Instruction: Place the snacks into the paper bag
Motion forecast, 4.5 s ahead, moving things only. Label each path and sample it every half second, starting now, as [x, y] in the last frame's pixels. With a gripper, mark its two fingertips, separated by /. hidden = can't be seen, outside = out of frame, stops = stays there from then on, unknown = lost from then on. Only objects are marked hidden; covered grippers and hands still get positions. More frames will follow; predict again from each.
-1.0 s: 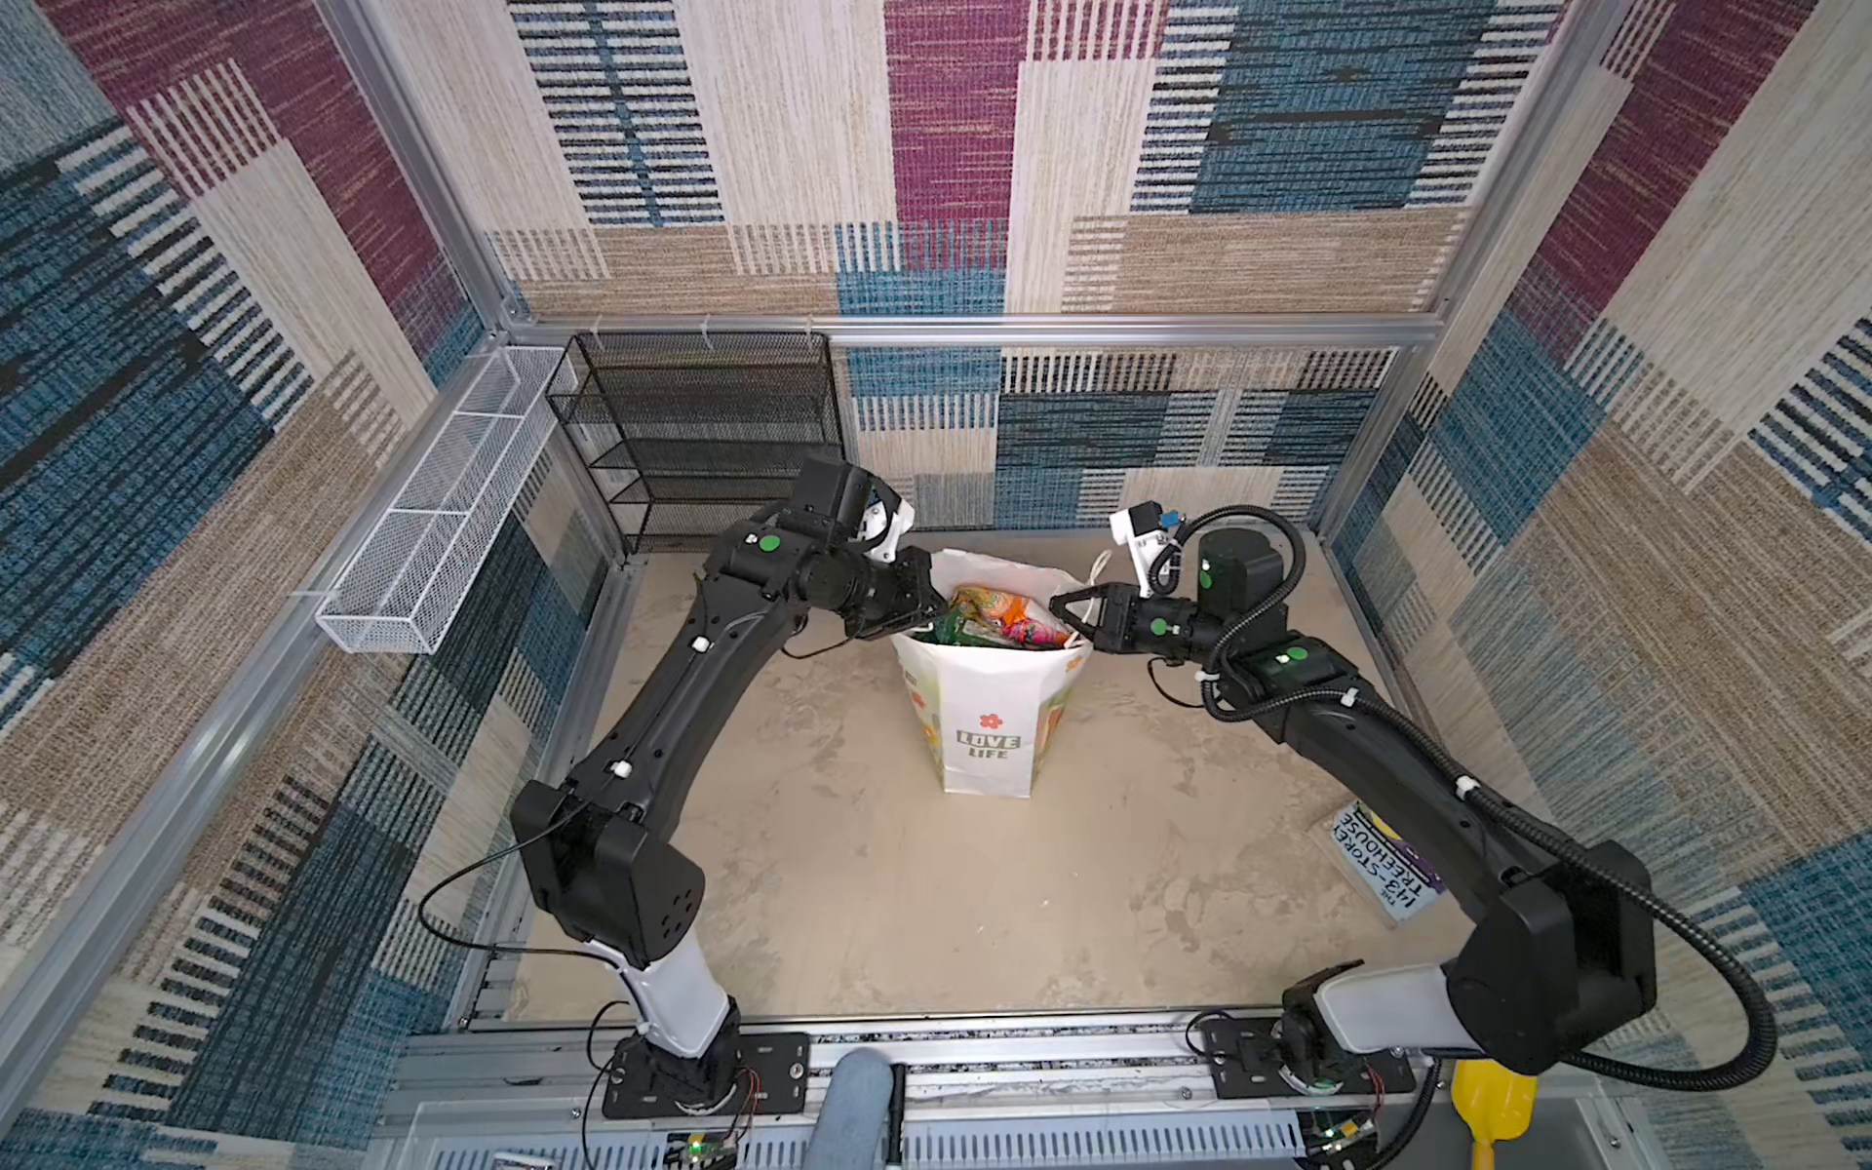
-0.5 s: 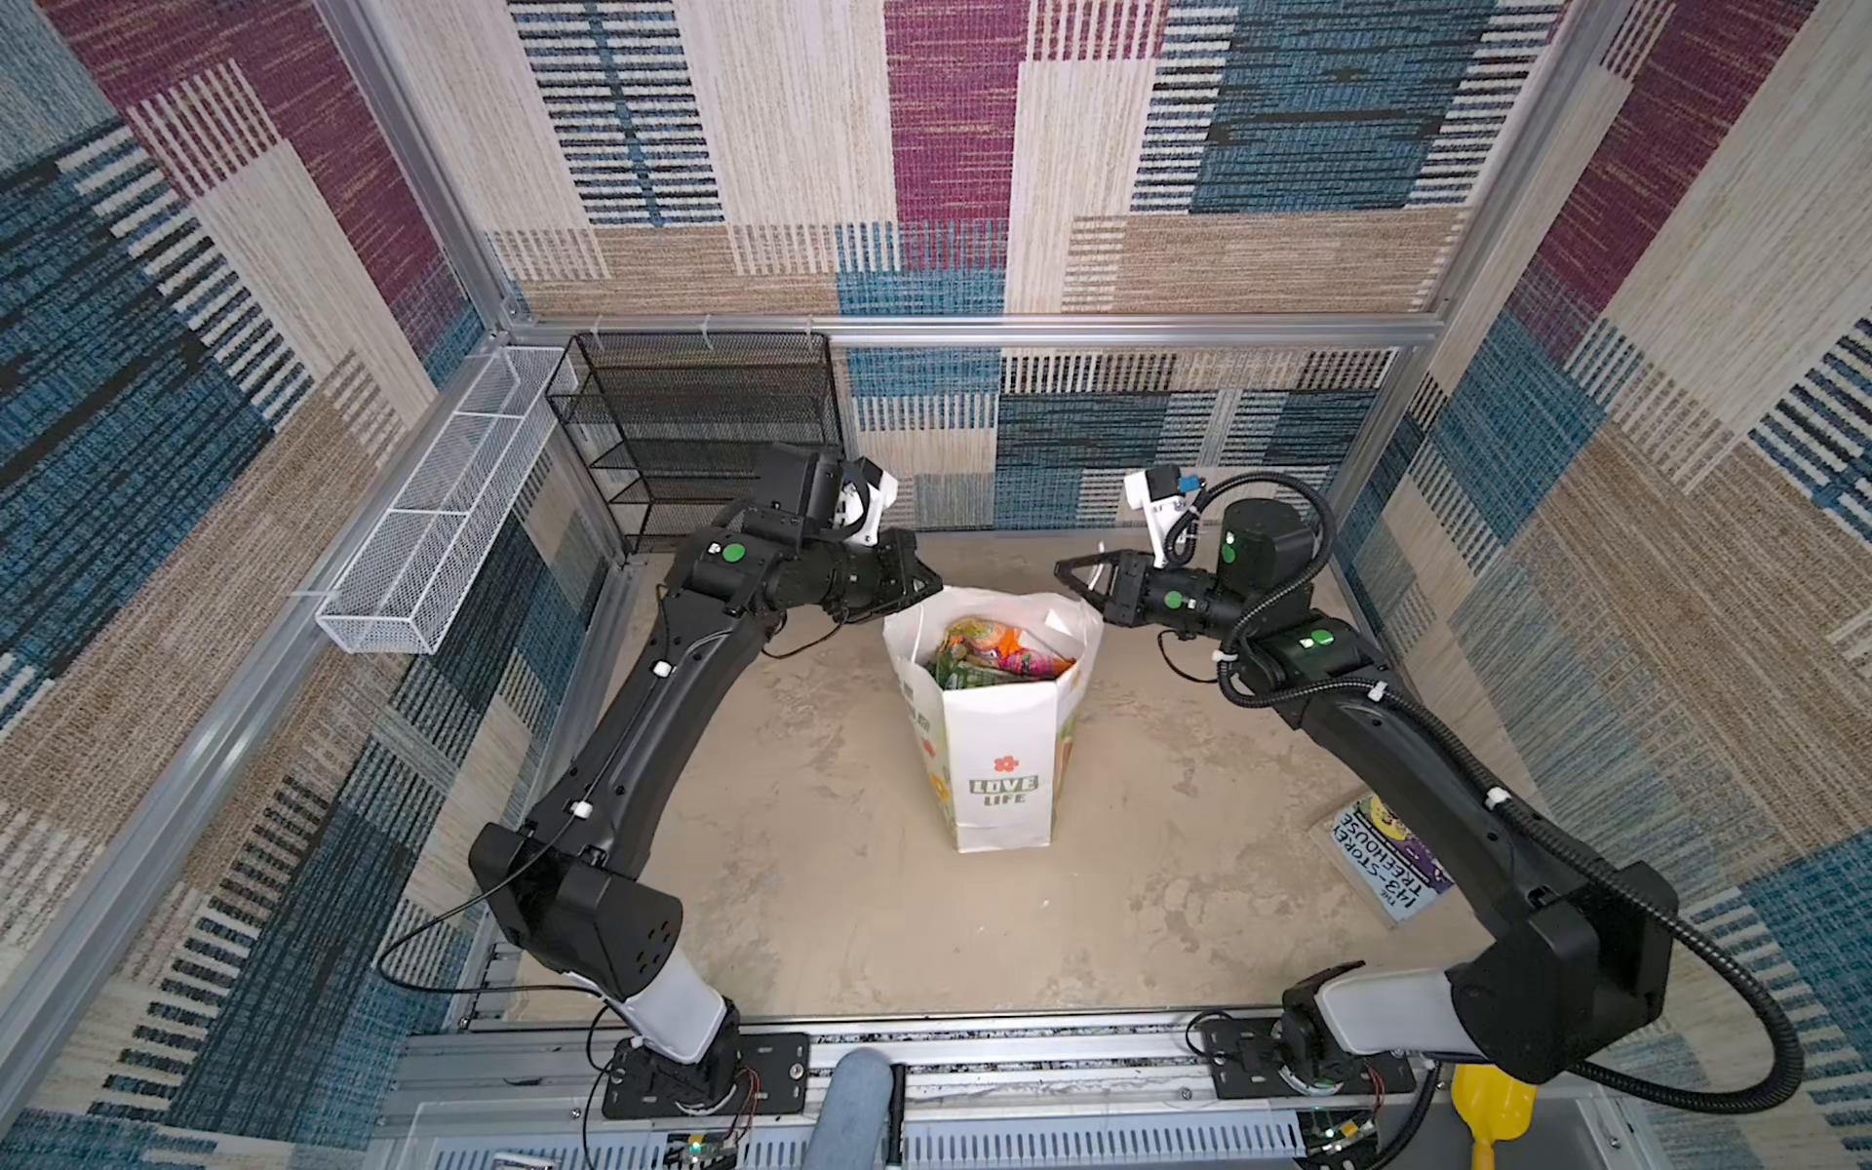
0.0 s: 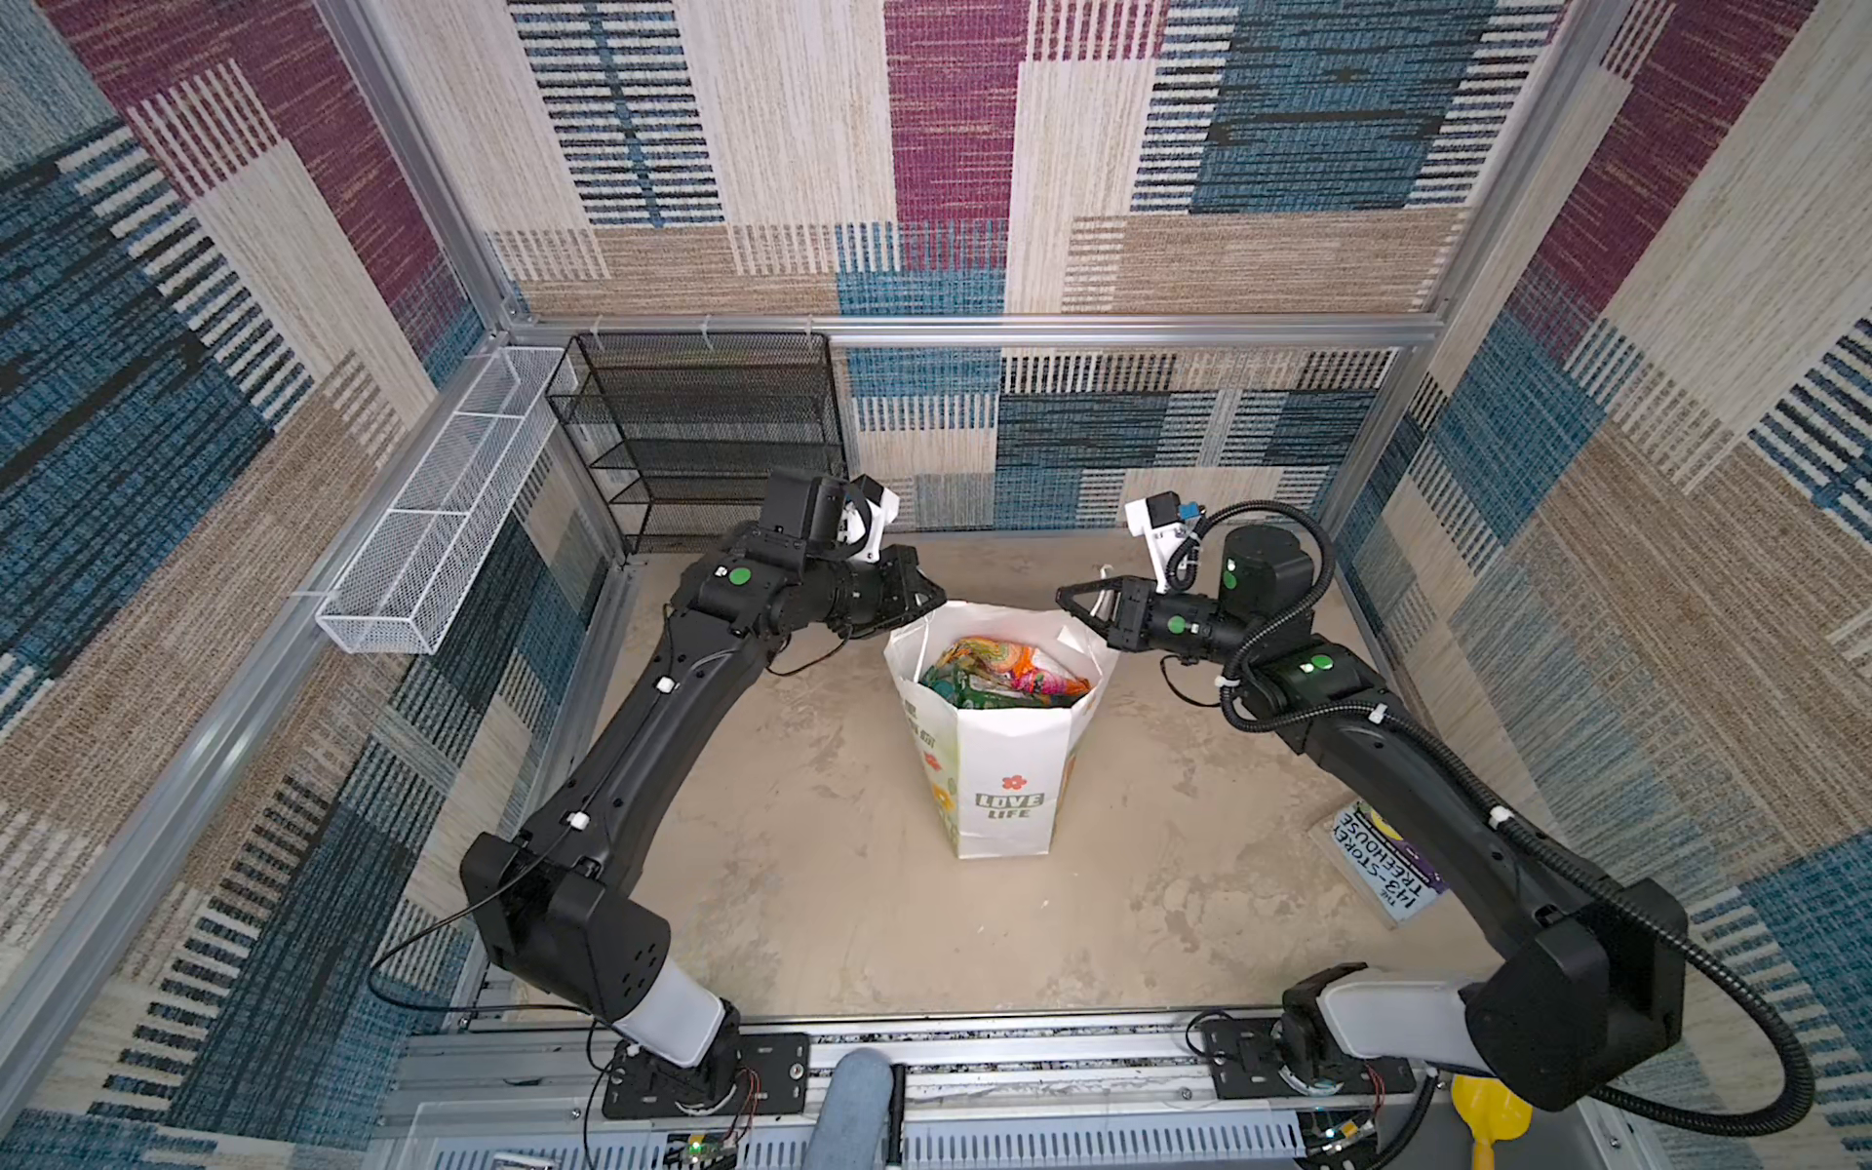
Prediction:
robot's left gripper: [941, 598]/[943, 597] [896, 618]/[958, 594] [827, 629]/[896, 602] [723, 680]/[804, 650] [657, 762]/[738, 729] [676, 743]/[751, 729] [680, 711]/[753, 698] stops
robot's right gripper: [1056, 596]/[1057, 596] [1063, 592]/[1100, 602] [1110, 573]/[1155, 602] [1181, 553]/[1249, 575] [1218, 616]/[1295, 639] [1236, 669]/[1312, 692] [1234, 672]/[1312, 691] [1211, 675]/[1286, 679] [1197, 686]/[1268, 681] [1193, 684]/[1265, 677]

